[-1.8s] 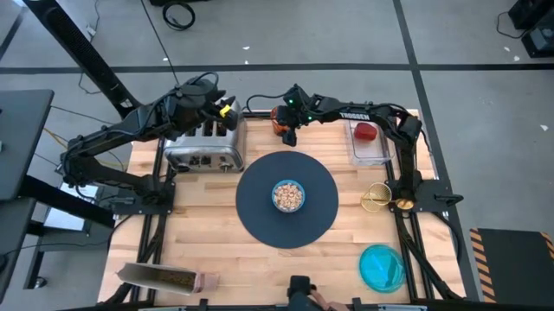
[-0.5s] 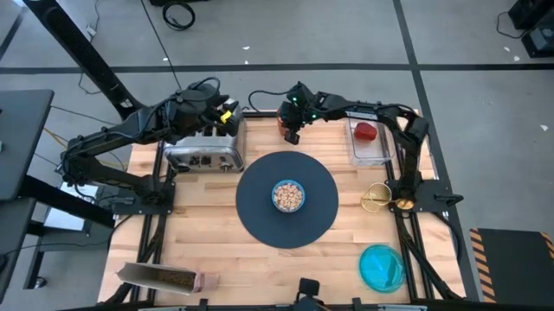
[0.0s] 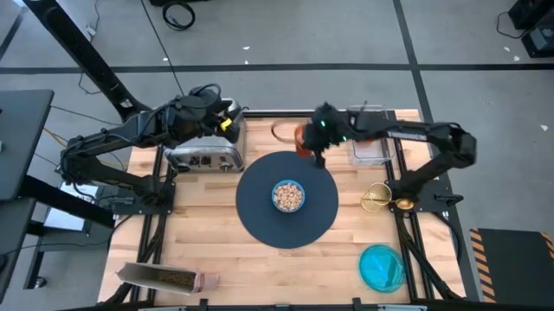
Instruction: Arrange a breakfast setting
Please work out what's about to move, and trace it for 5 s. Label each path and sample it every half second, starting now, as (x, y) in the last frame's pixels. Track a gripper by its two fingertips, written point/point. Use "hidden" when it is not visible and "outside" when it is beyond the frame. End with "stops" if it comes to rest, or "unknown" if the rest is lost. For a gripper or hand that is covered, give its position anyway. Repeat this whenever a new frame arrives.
orange cup: (306, 140) (308, 151) (310, 161) stops
robot's left gripper: (234, 102)/(242, 109) (238, 110)/(245, 117) (239, 113)/(246, 120) (236, 114)/(243, 120) (212, 107)/(225, 109) (221, 110)/(233, 113) (240, 128)/(250, 133) (250, 162)/(258, 170) (254, 186)/(261, 195) (254, 186)/(260, 197) (255, 180)/(261, 192)
robot's right gripper: (301, 147)/(301, 146) (307, 168)/(307, 167) (304, 170)/(304, 169) (302, 169)/(304, 163) (301, 162)/(304, 150) (319, 179)/(319, 167) (350, 246)/(349, 233) (362, 281)/(372, 275) stops

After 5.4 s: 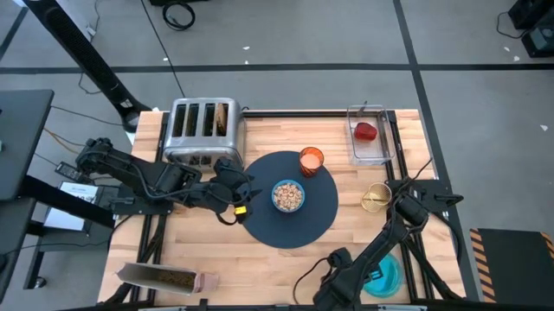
teal plastic plate: (380, 273) (378, 274) (381, 272) (378, 272) (338, 264) (289, 255) (260, 235) (256, 225) stops
robot's left gripper: (255, 179)/(262, 190) (256, 178)/(262, 189) (256, 176)/(262, 188) (256, 180)/(261, 192) (245, 178)/(250, 190) (233, 169)/(237, 181) (232, 173)/(235, 186) (230, 179)/(233, 192) stops
robot's right gripper: (354, 278)/(363, 275) (360, 282)/(369, 279) (364, 281)/(366, 280) (362, 280)/(363, 280) (338, 279)/(338, 279) (296, 275)/(296, 275) (270, 249)/(270, 249) (268, 241)/(268, 241) (271, 234)/(271, 234) (272, 239)/(271, 239) (271, 240)/(269, 236)

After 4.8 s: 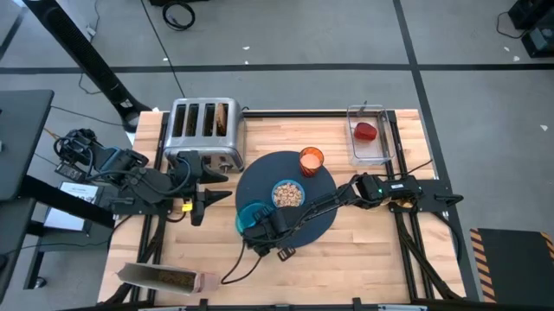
slice of toast: (221, 119) (221, 119) (221, 119) hidden (221, 119) (221, 119) (221, 119) (221, 119) (219, 112) (212, 108) (222, 133)
robot's left gripper: (230, 180)/(233, 193) (230, 177)/(233, 190) (218, 134)/(228, 139) (215, 114)/(226, 116) (214, 115)/(225, 116) (215, 115)/(223, 116) (220, 116)/(224, 116) (222, 117)/(223, 117) (218, 112)/(219, 112) (208, 106)/(209, 106) (218, 130)/(218, 130)
robot's right gripper: (271, 239)/(270, 236) (271, 238)/(268, 232) (275, 242)/(275, 234) (291, 264)/(292, 255) (295, 271)/(297, 262) (295, 268)/(297, 259) (295, 269)/(297, 260) (297, 269)/(299, 260) (298, 267)/(300, 258) (295, 263)/(296, 254) (299, 251)/(299, 242)

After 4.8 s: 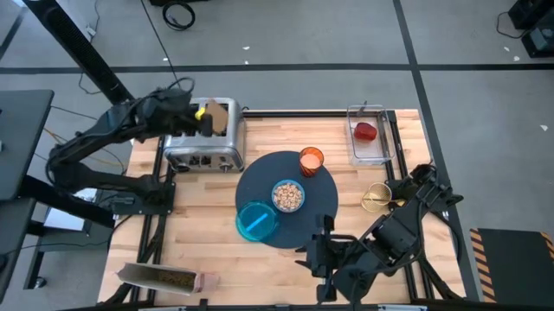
slice of toast: (216, 117) (231, 158) (252, 207) (258, 220) (260, 225) (257, 221) (255, 218) stops
robot's left gripper: (211, 116)/(212, 116) (225, 156)/(225, 157) (246, 206)/(246, 207) (254, 231)/(255, 232) (257, 228)/(257, 229) (257, 222)/(257, 223) (256, 221)/(256, 222) (253, 223)/(253, 226) (252, 225)/(252, 232) (252, 224)/(252, 234) (255, 224)/(257, 237)
robot's right gripper: (295, 261)/(295, 252) (304, 240)/(305, 230) (305, 230)/(306, 221) (311, 239)/(312, 230) (316, 248)/(317, 239) (320, 256)/(320, 247) (321, 258)/(321, 250) (321, 261)/(322, 253) (325, 269)/(325, 260) (329, 265)/(330, 255) (344, 246)/(346, 236)

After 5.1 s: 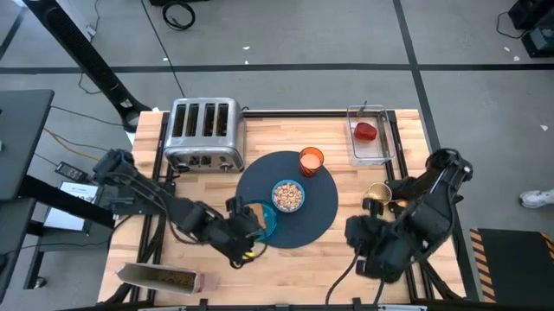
robot's left gripper: (257, 222)/(260, 235) (264, 211)/(267, 224) (275, 200)/(276, 214) (277, 193)/(278, 207) (282, 186)/(285, 199) (284, 179)/(287, 192) stops
robot's right gripper: (346, 243)/(347, 233) (360, 211)/(362, 204) (372, 206)/(374, 199) (378, 206)/(379, 199) (380, 213)/(380, 206) (383, 208)/(383, 201) (387, 206)/(387, 199) (395, 209)/(394, 203) stops

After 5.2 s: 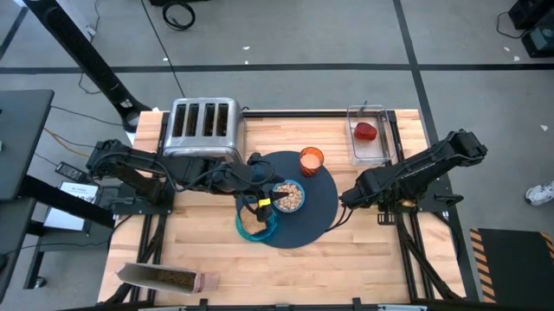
gold spoon: (393, 201) (393, 201) (392, 200) (392, 200) (389, 201) hidden hidden hidden hidden hidden (369, 198)
robot's left gripper: (285, 181)/(289, 194) (285, 181)/(289, 194) (285, 182)/(288, 194) (285, 181)/(288, 194) (301, 193)/(304, 205) (303, 200)/(307, 213) (302, 211)/(305, 224) stops
robot's right gripper: (393, 207)/(393, 200) (392, 205)/(391, 198) (389, 208)/(388, 199) (388, 212)/(388, 201) (394, 208)/(392, 198) (383, 217)/(383, 207) (374, 215)/(375, 206) (374, 210)/(374, 210) (373, 214)/(373, 214) (374, 220)/(374, 219) (365, 219)/(365, 219)

